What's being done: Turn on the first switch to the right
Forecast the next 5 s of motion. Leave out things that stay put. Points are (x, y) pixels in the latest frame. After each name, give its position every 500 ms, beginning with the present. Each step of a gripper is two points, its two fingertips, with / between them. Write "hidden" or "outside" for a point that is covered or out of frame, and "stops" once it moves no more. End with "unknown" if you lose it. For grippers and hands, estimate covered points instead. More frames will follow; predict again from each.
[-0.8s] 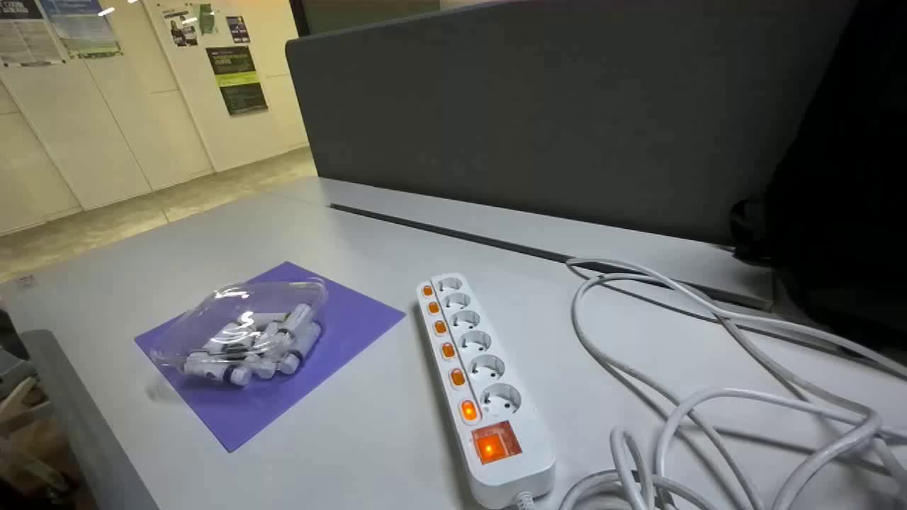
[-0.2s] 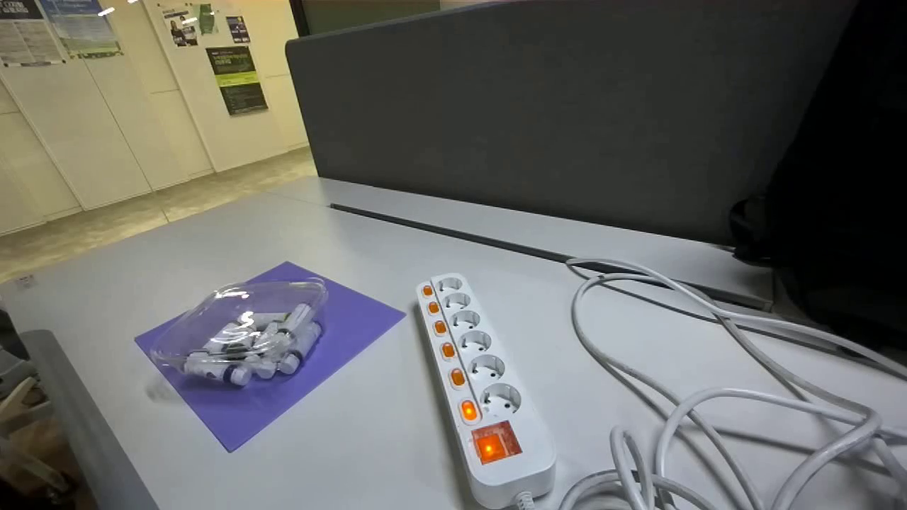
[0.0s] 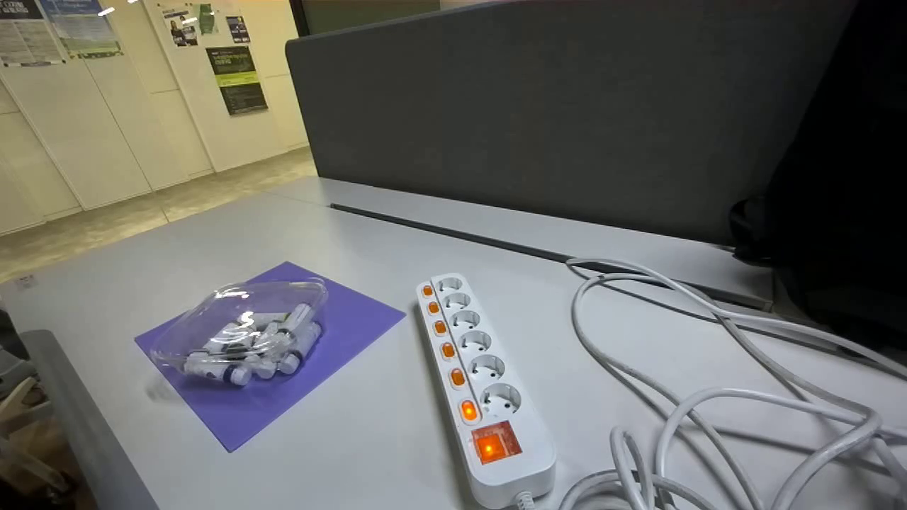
black robot gripper: outside outside (316, 72)/(286, 78) (363, 193)/(344, 179) (372, 246)/(366, 238) (411, 290)/(408, 283) (463, 380)/(461, 370) (464, 395)/(461, 386) (464, 409)/(462, 400) (467, 417)/(466, 407) (469, 421)/(467, 411)

